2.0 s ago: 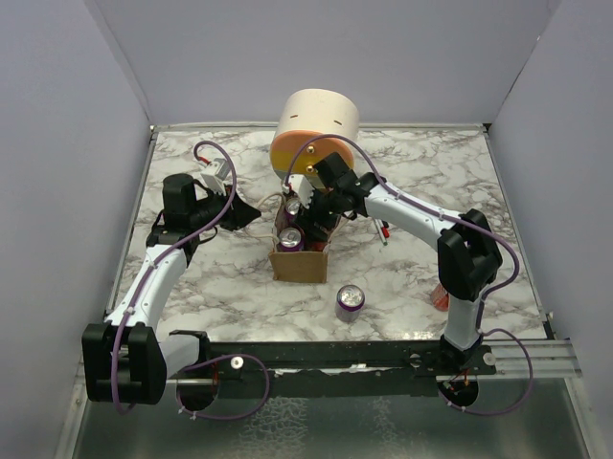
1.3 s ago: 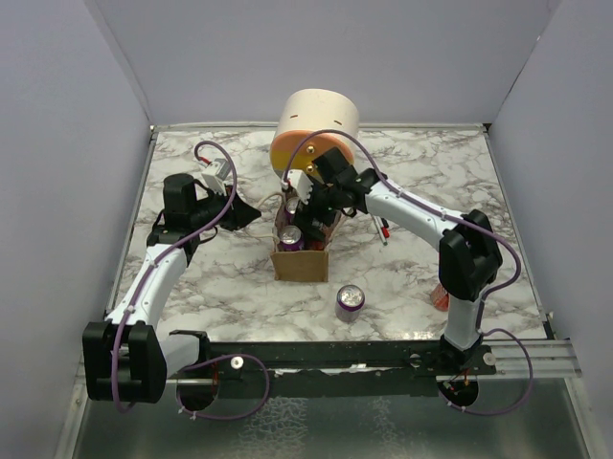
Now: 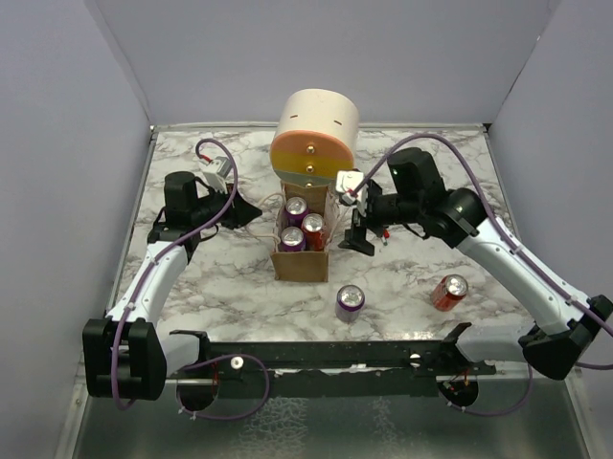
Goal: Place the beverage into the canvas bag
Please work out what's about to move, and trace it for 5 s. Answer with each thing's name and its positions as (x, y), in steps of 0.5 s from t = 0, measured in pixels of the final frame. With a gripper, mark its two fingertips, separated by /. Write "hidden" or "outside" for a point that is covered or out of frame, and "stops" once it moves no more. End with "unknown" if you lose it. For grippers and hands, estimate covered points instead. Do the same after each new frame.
purple soda can: (350, 303) (350, 303) (350, 303) (349, 303) (347, 300) (337, 282) (321, 259) (305, 236) (297, 232) (297, 239) (293, 235)
robot's right gripper: (338, 245)/(342, 204) (356, 275)/(354, 234) (364, 301)/(357, 263) (359, 313)/(349, 279) (348, 310)/(341, 287) (338, 287)/(331, 261) (320, 251)/(314, 221) (299, 232)/(300, 205) (295, 239)/(295, 215) (294, 248)/(292, 225) (287, 245)/(286, 222)

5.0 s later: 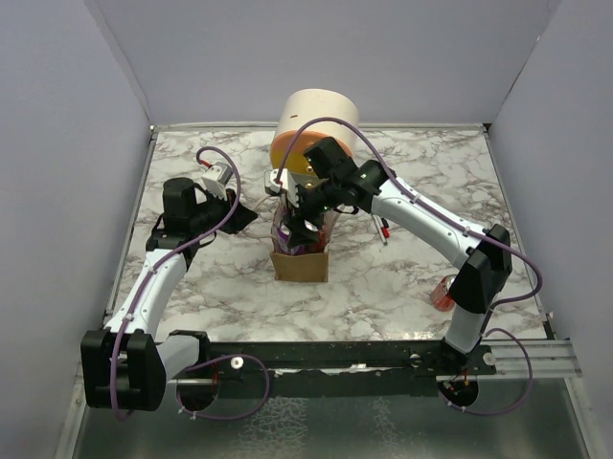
purple soda can: (292, 235) (297, 223) (301, 218) (305, 239) (305, 243) (306, 242) (307, 242) stops
robot's left gripper: (255, 213)/(257, 213) (255, 213)/(257, 214) (257, 211)/(261, 213) (253, 208)/(269, 221) (248, 203)/(261, 226) (261, 238)/(261, 262) (283, 246)/(279, 269) (289, 248)/(286, 267) (289, 254)/(288, 262) (289, 260)/(288, 260) (289, 260)/(289, 261)
robot's right gripper: (287, 244)/(286, 222) (290, 228)/(294, 204) (296, 222)/(302, 197) (302, 247)/(301, 224) (300, 252)/(300, 229) (302, 248)/(304, 227) (304, 247)/(305, 227) (304, 248)/(305, 228) (305, 250)/(306, 229) stops

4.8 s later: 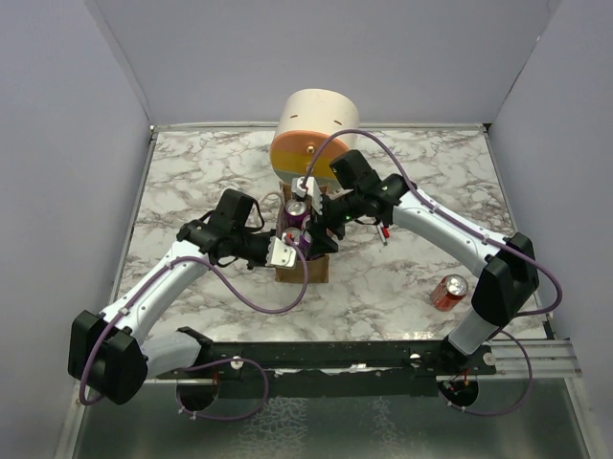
purple soda can: (310, 244) (308, 248) (306, 252) (305, 255) (305, 255) (305, 255) (304, 256) stops
robot's right gripper: (308, 252)/(309, 231) (306, 257)/(309, 236) (301, 261)/(305, 241) (300, 264)/(304, 244) (299, 265)/(303, 245) (297, 265)/(302, 245) (294, 265)/(299, 245) (292, 265)/(297, 246) (291, 268)/(296, 249) stops

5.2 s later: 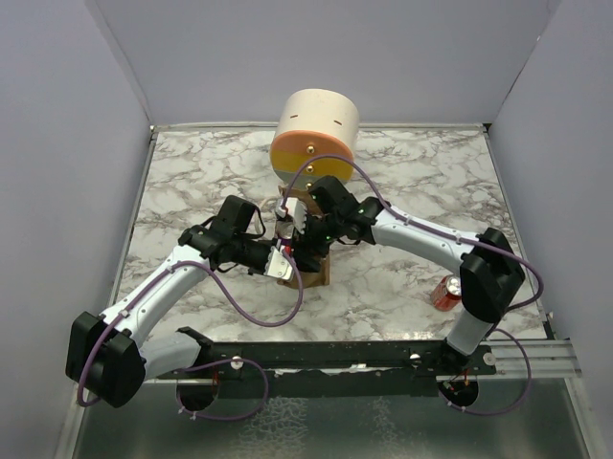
red cola can: (448, 293) (448, 293) (448, 293) (448, 293) (448, 293) (448, 293) (448, 293) (448, 292) (446, 289) (440, 212) (381, 177)
robot's left gripper: (291, 267)/(291, 268) (291, 267)/(291, 268) (291, 267)/(291, 268) (293, 261)/(289, 276) (295, 245)/(291, 276) (295, 239)/(292, 273) (295, 239)/(291, 273) (295, 239)/(291, 273) (294, 239)/(291, 273) (296, 239)/(293, 272) (298, 243)/(293, 272)
robot's right gripper: (294, 271)/(299, 246) (294, 264)/(297, 240) (313, 220)/(321, 195) (388, 198)/(405, 171) (415, 245)/(440, 221) (426, 273)/(453, 251) (440, 286)/(467, 267) (441, 292)/(461, 276) (441, 286)/(456, 272) (439, 211)/(455, 194) (380, 178)/(391, 157)

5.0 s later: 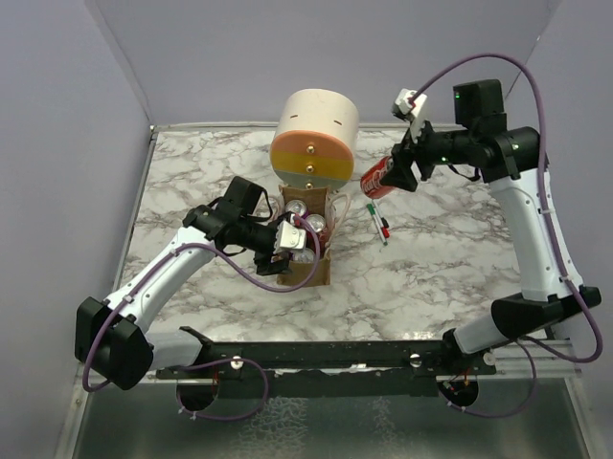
red cola can: (380, 177) (333, 185) (317, 193) (320, 196) (321, 198) stops
robot's left gripper: (298, 243)/(293, 272) (297, 248)/(292, 272) (296, 254)/(292, 271) (296, 257)/(293, 271) (295, 259)/(293, 272) (296, 262)/(293, 272) (295, 265)/(294, 270) stops
robot's right gripper: (381, 178)/(392, 157) (327, 186)/(334, 164) (310, 194)/(317, 174) (310, 191)/(318, 171) (312, 195)/(319, 175) (310, 197)/(318, 176) (310, 199)/(317, 179) (313, 200)/(321, 179) stops

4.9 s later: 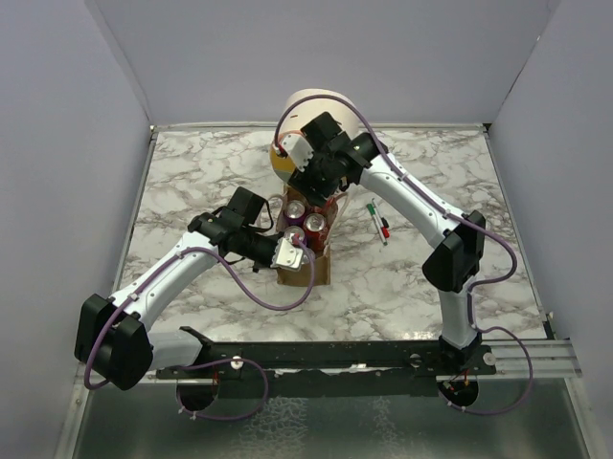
robot's left gripper: (295, 267)/(294, 268) (295, 268)/(295, 269) (296, 268)/(296, 269) (296, 268)/(296, 269) (296, 269)/(296, 270) (297, 268)/(296, 269) (296, 268)/(296, 269) (297, 268)/(296, 269) (297, 268)/(296, 269) (297, 267)/(296, 268) (298, 255)/(298, 260)
robot's right gripper: (313, 200)/(324, 181) (309, 203)/(319, 184) (309, 211)/(318, 193) (308, 212)/(317, 194) (309, 214)/(318, 195) (306, 213)/(316, 189) (308, 200)/(313, 188) (316, 205)/(318, 201) (318, 205)/(319, 201) (313, 200)/(316, 193) (323, 172)/(330, 159)

